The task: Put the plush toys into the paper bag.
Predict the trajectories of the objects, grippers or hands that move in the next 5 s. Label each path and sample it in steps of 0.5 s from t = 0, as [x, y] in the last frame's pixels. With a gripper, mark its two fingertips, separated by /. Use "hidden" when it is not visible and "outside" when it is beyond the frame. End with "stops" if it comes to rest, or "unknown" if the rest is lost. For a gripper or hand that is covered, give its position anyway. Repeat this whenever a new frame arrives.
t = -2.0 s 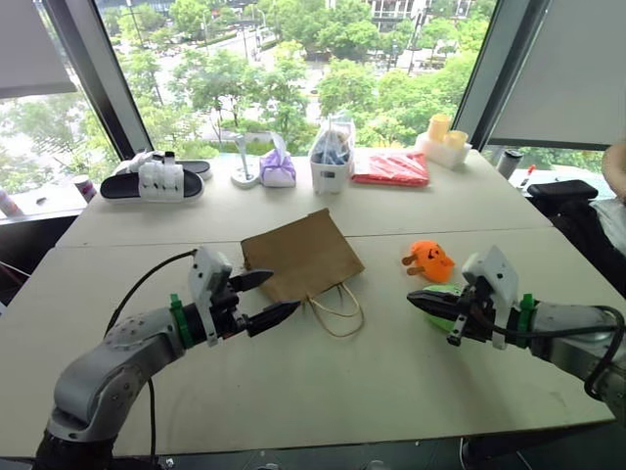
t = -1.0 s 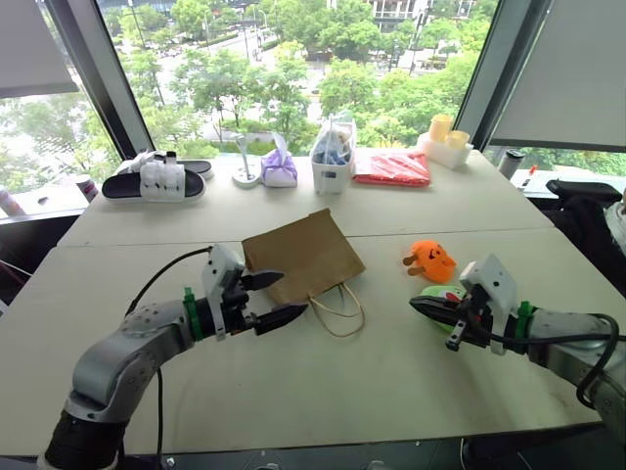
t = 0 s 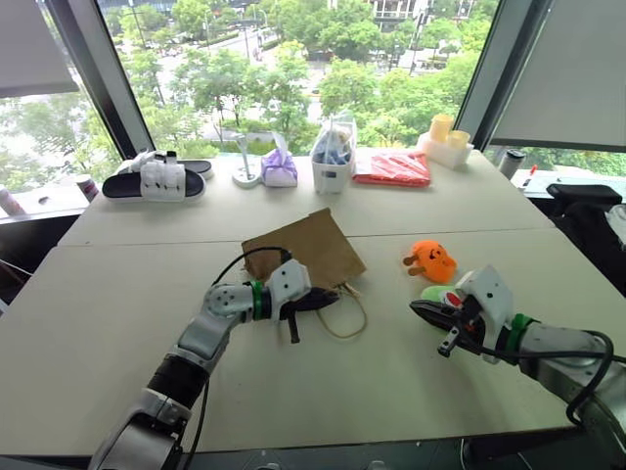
brown paper bag: [304, 258] [303, 258] [297, 254] [293, 251] [296, 258] [302, 261] [302, 261] [302, 262] [301, 264] stops
green plush toy: [451, 307] [447, 306] [443, 305] [439, 304] [439, 304] [443, 305] [443, 301] [415, 287] [320, 289] [299, 287] [294, 279]
orange plush toy: [430, 261] [427, 260] [422, 258] stops
left gripper: [338, 294]/[339, 298] [345, 250]/[347, 254] [321, 212]/[322, 216] [300, 179]/[301, 183] [315, 214]/[316, 217] [324, 230]/[325, 234] [326, 231]/[327, 235] [325, 231]/[326, 233] [326, 228]/[327, 231] [325, 230]/[326, 233] [322, 234]/[323, 238]
right gripper: [410, 306]/[411, 304] [373, 291]/[376, 288] [316, 277]/[319, 274] [310, 283]/[314, 280] [319, 287]/[323, 284] [387, 282]/[426, 262] [434, 309]/[453, 294] [414, 297]/[424, 286] [319, 299]/[328, 287] [290, 292]/[303, 279] [337, 267]/[370, 236]

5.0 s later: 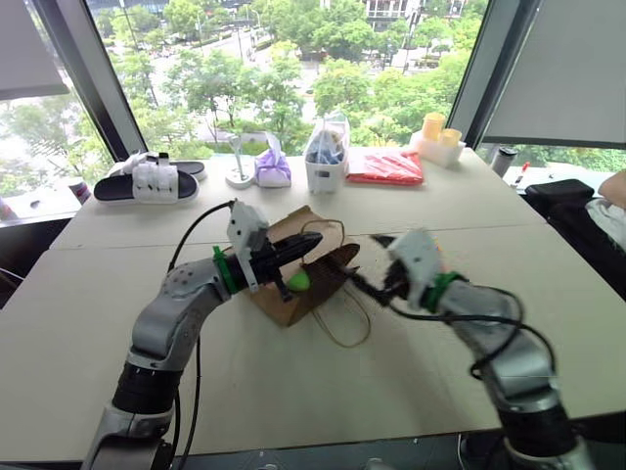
brown paper bag: [298, 266] [296, 266] [299, 265] [292, 262] [291, 261] [291, 264] [295, 262] [295, 262] [315, 238] [342, 269] [343, 267]
green plush toy: [294, 279] [292, 281] [296, 278] [291, 271] [289, 274] [287, 275] [287, 275] [287, 275] [311, 254] [333, 288] [333, 288]
orange plush toy: [420, 259] [414, 258] [418, 253] [343, 273] [312, 260] [310, 262] [311, 261] [312, 261] [328, 226] [352, 249] [353, 248]
left gripper: [322, 234]/[323, 238] [326, 233]/[327, 237] [317, 233]/[318, 237] [307, 220]/[308, 224] [311, 222]/[312, 226] [307, 226]/[308, 229] [309, 230]/[310, 234] [310, 227]/[311, 230] [318, 196]/[319, 200] [321, 215]/[322, 218] [314, 229]/[326, 244]
right gripper: [337, 267]/[370, 236] [391, 259]/[415, 242] [402, 254]/[415, 242] [334, 275]/[347, 262] [296, 262]/[308, 251] [308, 273]/[335, 254] [350, 308]/[377, 295] [342, 303]/[345, 299] [376, 221]/[378, 218] [383, 232]/[385, 229] [378, 244]/[386, 238]

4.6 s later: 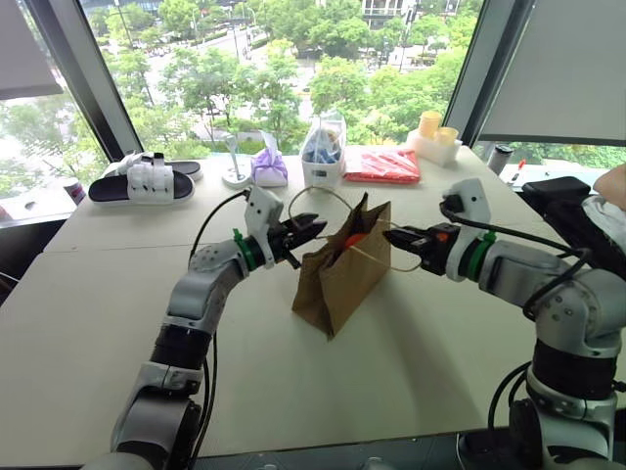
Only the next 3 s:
brown paper bag: [343, 269] [343, 267] [342, 265] [343, 263] [348, 261] [362, 265] [365, 272]
green plush toy: [333, 288] [333, 288] [333, 288] [332, 287] [336, 284] [344, 285] [346, 291]
orange plush toy: [352, 249] [353, 248] [354, 248] [353, 248] [356, 248] [371, 255] [377, 263]
left gripper: [318, 214]/[328, 222] [313, 233]/[326, 250] [307, 251]/[325, 277] [312, 260]/[331, 293] [333, 255]/[347, 275] [339, 253]/[342, 257] [337, 255]/[339, 258]
right gripper: [382, 234]/[390, 228] [377, 246]/[385, 241] [371, 258]/[380, 254] [350, 266]/[356, 263] [367, 252]/[373, 249] [431, 230]/[437, 226] [473, 229]/[478, 226]

